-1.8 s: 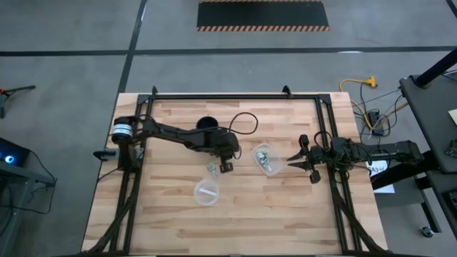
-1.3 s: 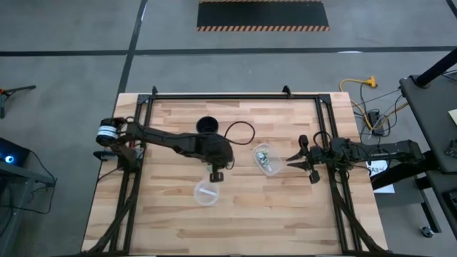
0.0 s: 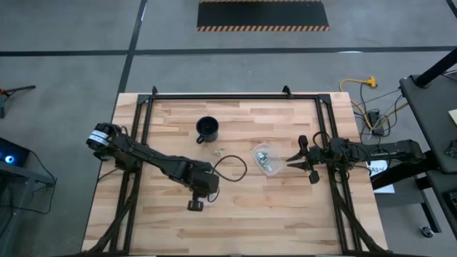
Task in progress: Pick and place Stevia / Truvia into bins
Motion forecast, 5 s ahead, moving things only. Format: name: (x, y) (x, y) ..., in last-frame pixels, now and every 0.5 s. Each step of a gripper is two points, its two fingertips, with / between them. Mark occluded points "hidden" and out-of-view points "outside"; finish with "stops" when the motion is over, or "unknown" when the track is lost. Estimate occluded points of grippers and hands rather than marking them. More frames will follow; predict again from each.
robot's left gripper: (209, 193)/(209, 193) (210, 189)/(210, 191) (212, 183)/(211, 190) (215, 174)/(214, 183) (222, 153)/(225, 161) (217, 147)/(221, 154) (216, 146)/(221, 153) (216, 148)/(220, 155) (217, 149)/(221, 155) stops

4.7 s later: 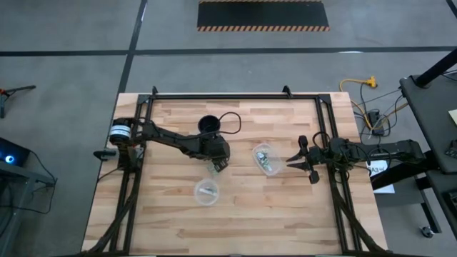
robot's left gripper: (218, 148)/(222, 155) (220, 149)/(224, 155) (223, 152)/(224, 153) (225, 154)/(225, 154) (226, 160)/(226, 160) (222, 171)/(222, 171) (213, 186)/(213, 186) (207, 191)/(207, 191) (209, 188)/(209, 188) (209, 188)/(209, 188) (215, 189)/(215, 189)

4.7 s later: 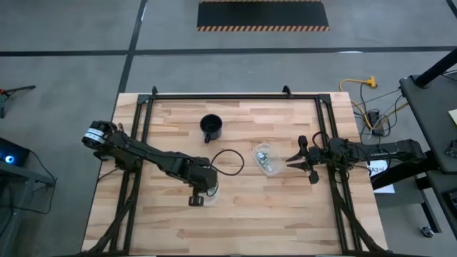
green sweetener packet: hidden (221, 191) (217, 191) hidden (210, 189) hidden hidden hidden hidden (206, 188) (206, 188)
robot's left gripper: (209, 188)/(209, 188) (219, 191)/(219, 191) (210, 191)/(210, 191) (208, 186)/(208, 189) (206, 179)/(206, 193) (214, 167)/(214, 183) (218, 165)/(218, 182) (216, 151)/(219, 167) (207, 156)/(213, 170) stops

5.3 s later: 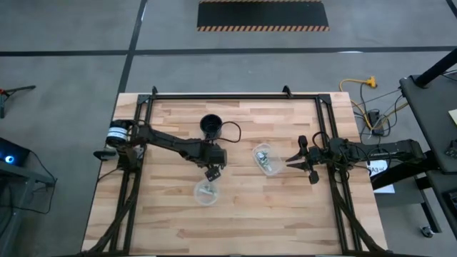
robot's left gripper: (208, 156)/(214, 168) (210, 159)/(215, 168) (214, 165)/(214, 165) (226, 164)/(226, 165) (227, 176)/(227, 177) (214, 184)/(213, 185) (212, 189)/(212, 190) stops

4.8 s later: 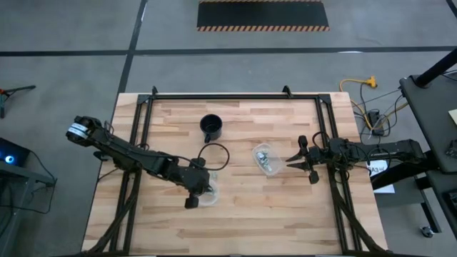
green sweetener packet: (215, 191) (221, 191) (228, 192) (233, 193) (233, 193) (233, 193) (233, 193) hidden hidden hidden hidden
robot's left gripper: (212, 189)/(212, 190) (212, 188)/(210, 199) (214, 186)/(212, 200) (225, 187)/(223, 202) (236, 186)/(235, 201) (233, 180)/(233, 194) (236, 183)/(235, 197) (236, 185)/(235, 198) (237, 192)/(237, 192) (238, 192)/(238, 192) (231, 197)/(231, 197)

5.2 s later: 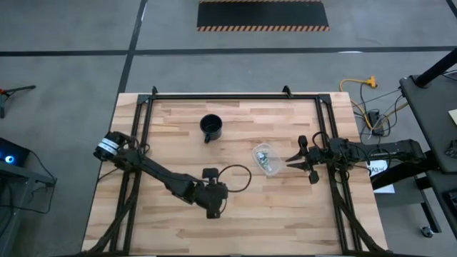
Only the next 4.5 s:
robot's left gripper: (226, 194)/(226, 194) (220, 195)/(220, 195) (213, 191)/(213, 192) (212, 186)/(214, 193) (217, 167)/(222, 175) (214, 169)/(217, 177) (216, 166)/(221, 172) (218, 173)/(223, 179) (216, 172)/(221, 178) (216, 170)/(219, 175)

